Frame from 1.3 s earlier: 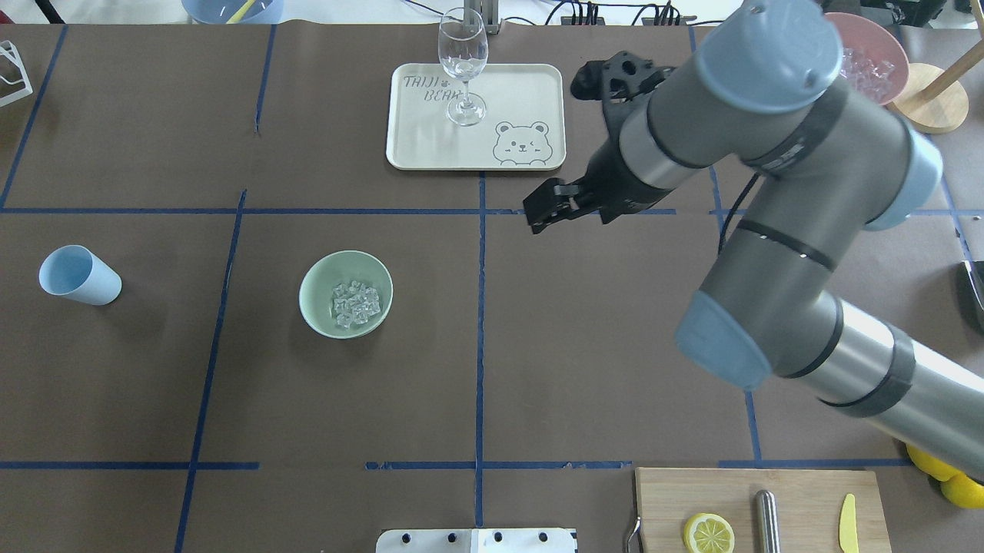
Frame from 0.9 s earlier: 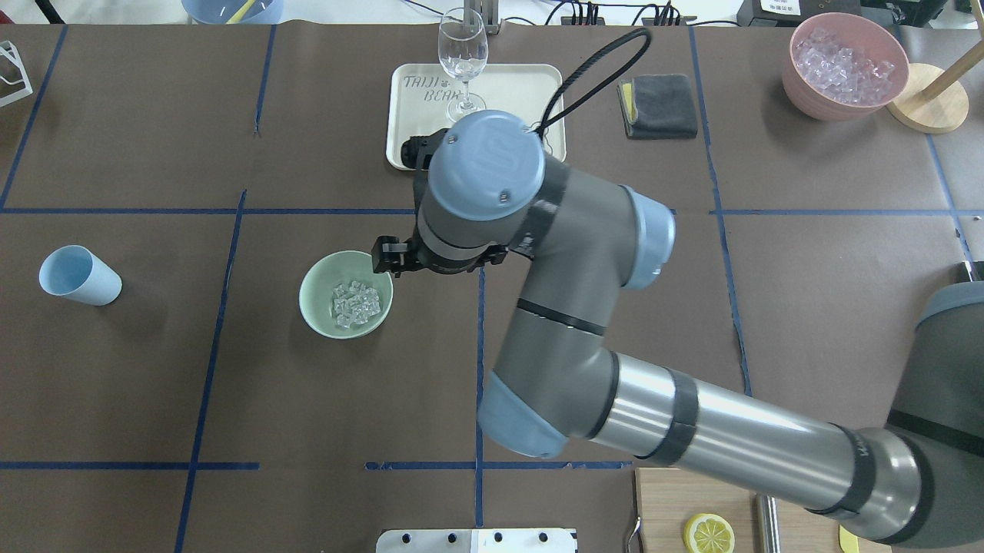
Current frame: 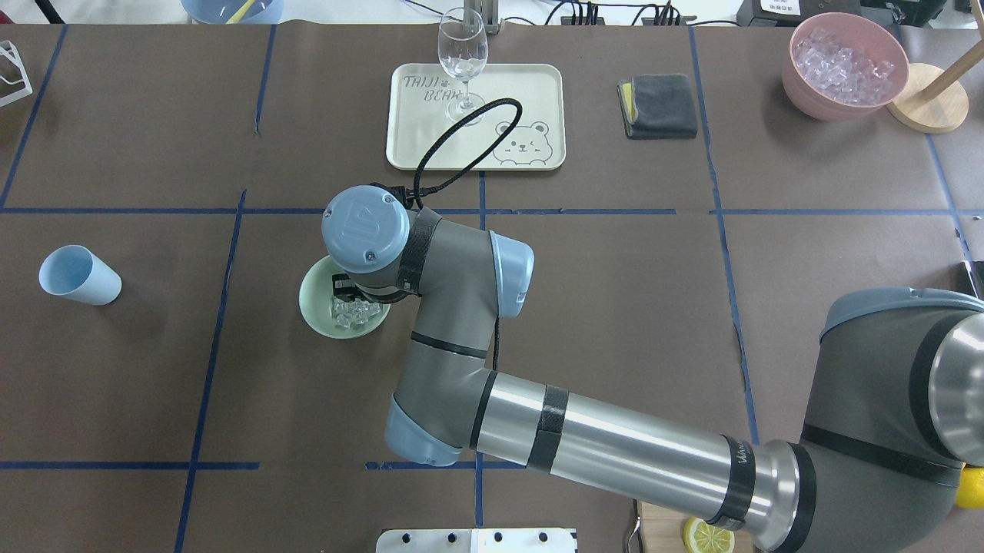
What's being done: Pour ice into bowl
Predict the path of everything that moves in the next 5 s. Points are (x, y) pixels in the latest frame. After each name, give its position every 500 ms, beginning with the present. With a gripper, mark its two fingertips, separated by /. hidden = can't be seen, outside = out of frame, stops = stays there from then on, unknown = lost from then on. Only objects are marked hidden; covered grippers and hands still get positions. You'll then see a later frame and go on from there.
green bowl with ice: (346, 293) (341, 291) (337, 289) (388, 190) (589, 137) (761, 186) (849, 261) (855, 272) stops
robot's right gripper: (375, 296)/(417, 291) (389, 301)/(400, 300) (383, 276)/(386, 276) (431, 180)/(434, 180) (629, 115)/(632, 115) (796, 181)/(799, 181) (877, 255)/(879, 254) (883, 264)/(886, 264) (896, 243)/(924, 236) outside outside

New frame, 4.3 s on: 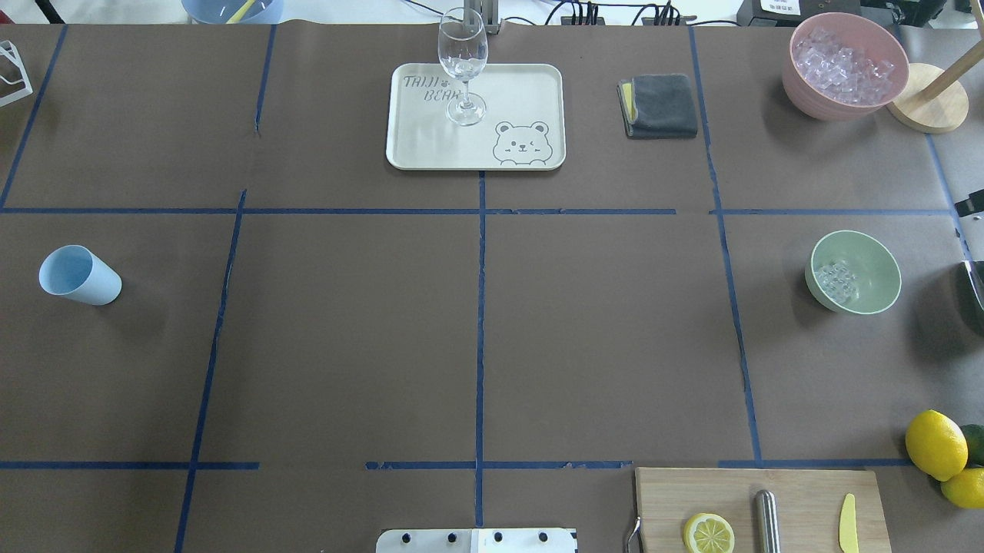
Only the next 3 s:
robot's right gripper: (956, 213)/outside outside outside outside outside outside outside

